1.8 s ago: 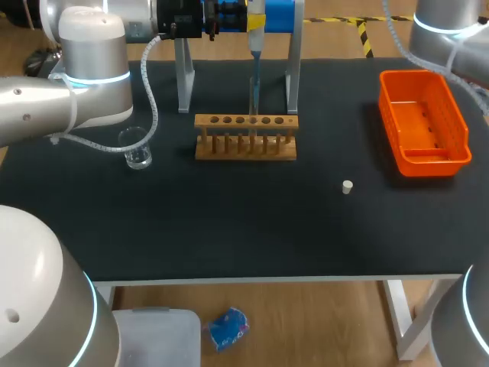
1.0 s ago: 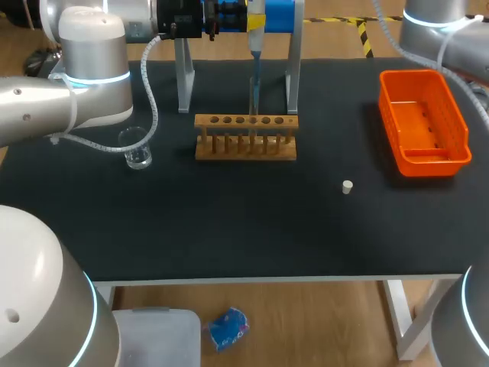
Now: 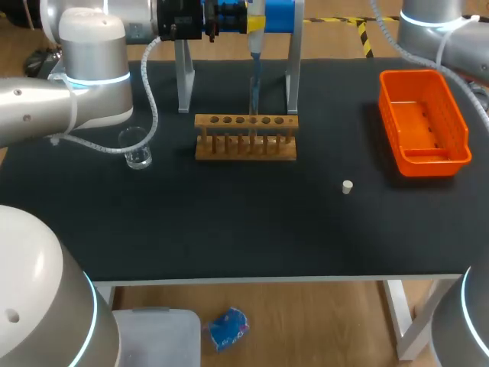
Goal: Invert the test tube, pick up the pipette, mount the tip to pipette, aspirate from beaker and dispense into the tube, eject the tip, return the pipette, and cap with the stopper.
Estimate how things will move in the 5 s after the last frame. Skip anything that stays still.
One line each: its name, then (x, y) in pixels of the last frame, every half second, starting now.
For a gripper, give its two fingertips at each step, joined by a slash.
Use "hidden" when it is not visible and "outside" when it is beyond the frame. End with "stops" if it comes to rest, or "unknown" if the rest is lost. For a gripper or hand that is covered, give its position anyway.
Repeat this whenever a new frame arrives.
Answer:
robot's right gripper: outside outside outside outside outside outside outside (338, 32)/(322, 5) (348, 70)/(336, 42) (344, 73)/(334, 44) (318, 101)/(310, 70)

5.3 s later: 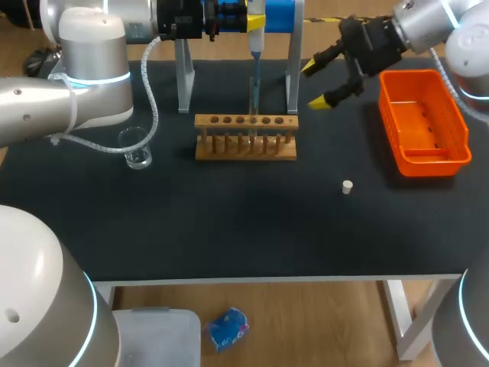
white and blue pipette: (257, 22) (257, 22) (257, 21) (257, 17) (257, 11) (257, 4) (259, 1) (267, 5) (282, 17) (276, 48) (274, 63)
translucent blue pipette tip: (256, 98) (256, 98) (256, 96) (256, 92) (255, 81) (255, 71) (255, 60) (260, 65) (270, 97) (267, 122) (266, 136)
robot's left gripper: (264, 10)/(265, 17) (264, 10)/(265, 17) (264, 10)/(265, 17) (264, 6)/(265, 13) outside/(265, 4) outside outside outside (293, 2)/(295, 11) (285, 33)/(287, 42) (283, 52)/(285, 61)
robot's right gripper: (308, 106)/(301, 78) (292, 108)/(286, 82) (287, 109)/(281, 82) (287, 109)/(282, 82) (287, 109)/(282, 82) (287, 109)/(282, 82) (287, 109)/(282, 82) (287, 109)/(282, 82) (287, 109)/(281, 82) (298, 124)/(288, 93) (313, 153)/(303, 120)

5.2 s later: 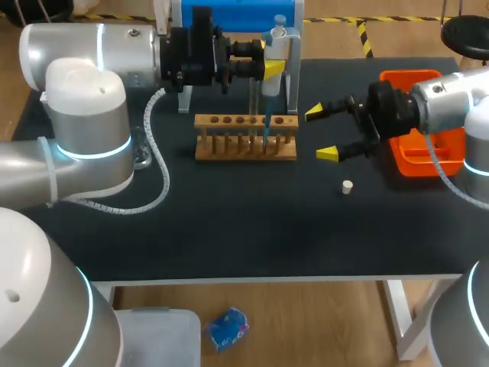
white and blue pipette: (274, 69) (271, 83) (273, 99) (272, 105) (274, 108) (274, 109) (283, 105) (292, 102) (300, 99) (357, 75) (407, 56)
translucent blue pipette tip: (265, 141) (264, 154) (270, 166) (269, 170) (271, 171) (270, 171) (277, 168) (284, 165) (291, 163) (334, 142) (382, 119)
robot's left gripper: (283, 53)/(285, 62) (280, 67)/(282, 75) (280, 84)/(283, 92) (279, 91)/(281, 99) (281, 94)/(284, 102) (281, 94)/(283, 102) (280, 95)/(282, 103) (277, 89)/(283, 106) (251, 69)/(265, 95) stops
robot's right gripper: (314, 153)/(303, 120) (309, 149)/(298, 119) (289, 137)/(279, 108) (273, 134)/(264, 104) (264, 133)/(255, 103) (260, 124)/(255, 110) (259, 124)/(256, 115) (260, 121)/(257, 113) (285, 114)/(283, 106) (340, 92)/(337, 83) (390, 70)/(387, 61)

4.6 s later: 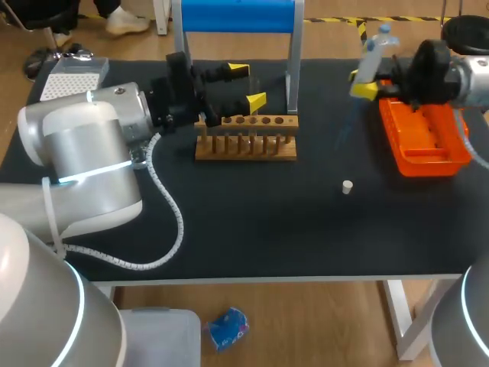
white and blue pipette: (368, 70) (417, 53) (439, 54) (460, 55) (469, 55) stops
translucent blue pipette tip: (342, 138) (392, 115) (410, 117) (428, 119) (436, 120) stops
robot's left gripper: (250, 69)/(265, 94) (250, 70)/(265, 94) (250, 70)/(265, 94) (250, 69)/(265, 94) (250, 69)/(265, 94) (261, 58)/(277, 85) (312, 29)/(330, 60) (364, 15)/(384, 46) (386, 15)/(407, 46) (404, 8)/(425, 38) (437, 6)/(455, 28)
robot's right gripper: (351, 87)/(348, 78) (400, 68)/(397, 60) (444, 66)/(442, 58) (452, 69)/(450, 61) stops

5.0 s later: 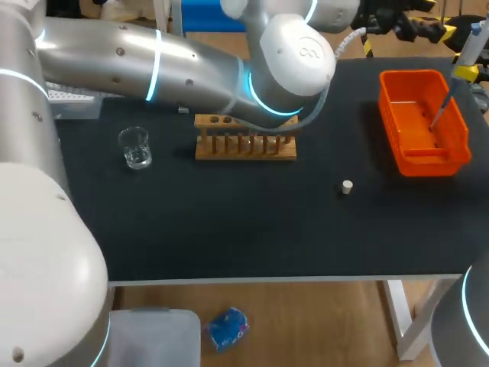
translucent blue pipette tip: (436, 119) (436, 119) (436, 119) (436, 119) (436, 119) (436, 119) (436, 119) (438, 121) (440, 123) (422, 138) (423, 141)
robot's left gripper: (437, 6)/(455, 28) (456, 17)/(457, 18) (460, 14)/(460, 14) (477, 12)/(477, 12) (480, 15)/(480, 15) (482, 15)/(482, 15) (483, 21)/(483, 21) (482, 23)/(482, 23) (479, 25)/(479, 25) (477, 30)/(477, 30) (475, 28)/(475, 28)

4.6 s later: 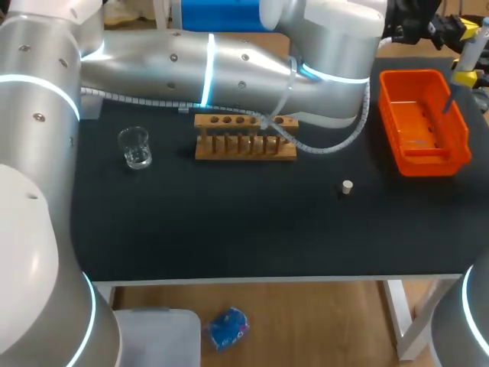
white and blue pipette: (468, 60) (469, 58) (469, 56) (459, 58) (434, 67) (410, 75) (398, 80) (385, 84) (335, 91) (296, 95) (279, 97)
translucent blue pipette tip: (418, 142) (425, 141) (431, 140) (436, 139) (436, 139) (436, 139) (436, 139) (436, 139) (436, 139) hidden hidden
robot's left gripper: (477, 30)/(477, 30) (476, 25)/(476, 25) outside outside/(448, 18) (376, 22)/(399, 49) (318, 47)/(341, 74) (302, 50)/(324, 77) (287, 51)/(309, 79) (256, 60)/(274, 90) (243, 69)/(260, 98) (239, 72)/(256, 102)
robot's right gripper: (452, 73)/(450, 65) (452, 72)/(450, 64) (453, 68)/(451, 60) (453, 68)/(451, 60) (450, 71)/(448, 63) (404, 92)/(400, 83) (384, 94)/(379, 85) (368, 103)/(363, 94) (321, 107)/(316, 98) (283, 113)/(278, 104) (267, 116)/(262, 108)

